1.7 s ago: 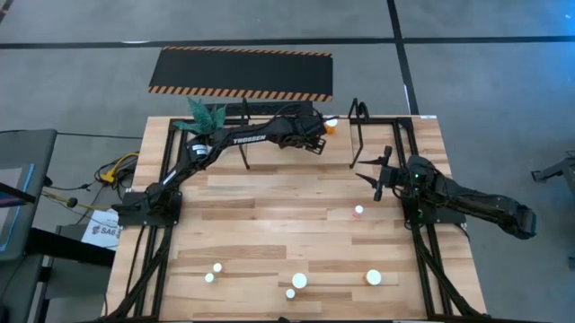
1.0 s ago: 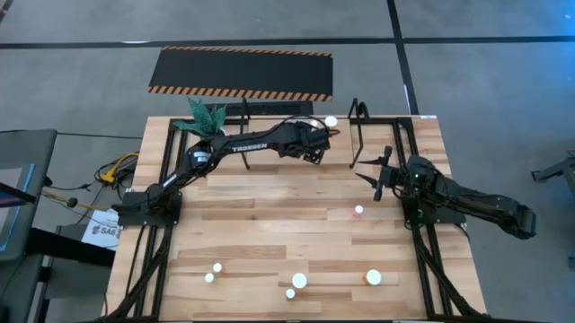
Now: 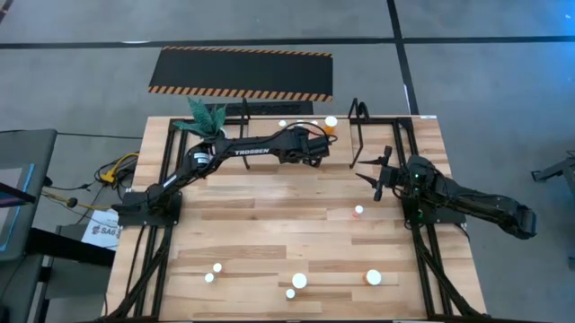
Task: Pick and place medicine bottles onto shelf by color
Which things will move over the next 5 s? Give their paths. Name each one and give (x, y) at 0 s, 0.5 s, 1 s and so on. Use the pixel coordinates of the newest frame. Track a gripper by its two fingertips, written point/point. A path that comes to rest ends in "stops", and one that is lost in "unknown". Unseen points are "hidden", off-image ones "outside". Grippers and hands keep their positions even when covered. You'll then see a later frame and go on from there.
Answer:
robot's left gripper: (289, 147)/(302, 152) (289, 147)/(302, 150) (292, 148)/(299, 149) (294, 144)/(299, 145) (295, 143)/(300, 144) (296, 139)/(300, 139) (297, 143)/(301, 144) (292, 152)/(297, 153) (275, 187)/(279, 188) (232, 223)/(234, 223) (219, 252)/(229, 248)

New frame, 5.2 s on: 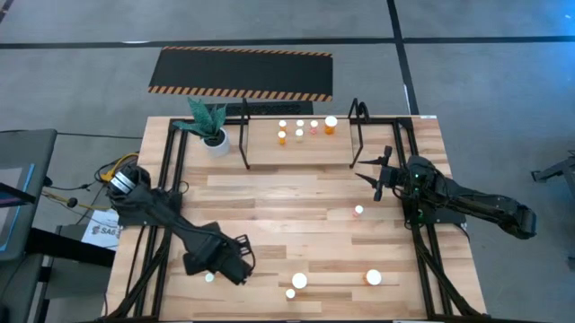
robot's left gripper: (216, 257)/(231, 252) (213, 264)/(230, 259) (213, 268)/(230, 263) (212, 271)/(228, 264) (219, 266)/(225, 264) (233, 243)/(238, 242) (261, 202)/(266, 203) (285, 181)/(289, 183) stops

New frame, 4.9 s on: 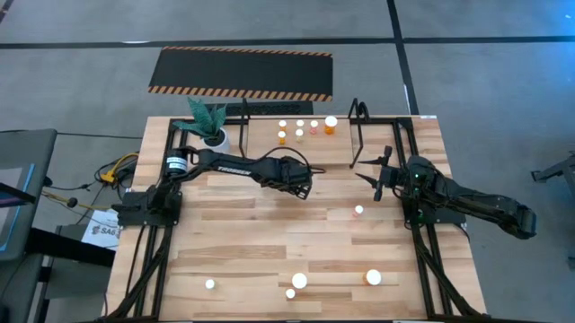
robot's left gripper: (287, 180)/(293, 183) (286, 180)/(296, 184) (277, 188)/(291, 192) (251, 214)/(260, 214) (221, 247)/(232, 242) (206, 265)/(218, 258) (204, 279)/(221, 265) (205, 289)/(222, 273) (208, 288)/(223, 275) (214, 283)/(222, 278) (226, 268)/(231, 265)

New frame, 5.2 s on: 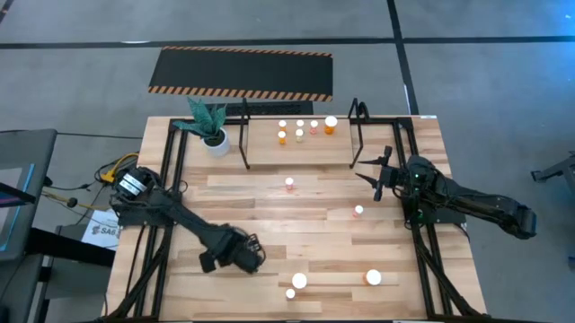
robot's left gripper: (234, 256)/(239, 254) (254, 219)/(259, 218) (262, 190)/(267, 189) (265, 190)/(270, 189) (266, 190)/(271, 189) (264, 190)/(273, 189) (268, 195)/(283, 193) (269, 210)/(285, 210) (270, 218)/(285, 220) (268, 235)/(283, 241) (270, 249)/(281, 261)

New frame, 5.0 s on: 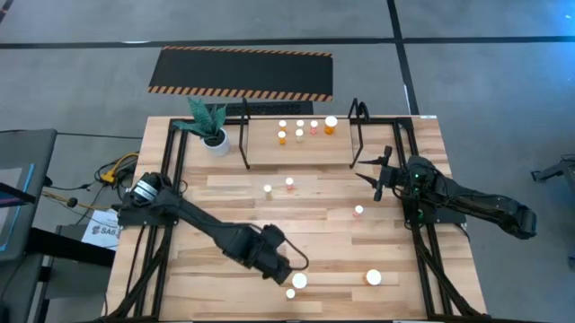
robot's left gripper: (270, 249)/(281, 261) (272, 271)/(283, 284) (278, 290)/(286, 306) (284, 290)/(292, 306) (288, 289)/(296, 304) (289, 284)/(298, 299) (290, 281)/(298, 296) (289, 281)/(298, 296) (290, 281)/(298, 293) (289, 283)/(293, 289) (283, 275)/(287, 281)

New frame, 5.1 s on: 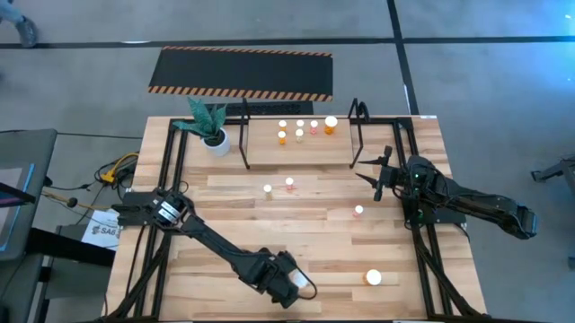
robot's left gripper: (283, 275)/(287, 280) (282, 272)/(286, 278) (281, 272)/(284, 277) (282, 250)/(285, 254) (290, 191)/(294, 195) (281, 160)/(285, 162) (279, 157)/(283, 159) (282, 153)/(286, 154) stops

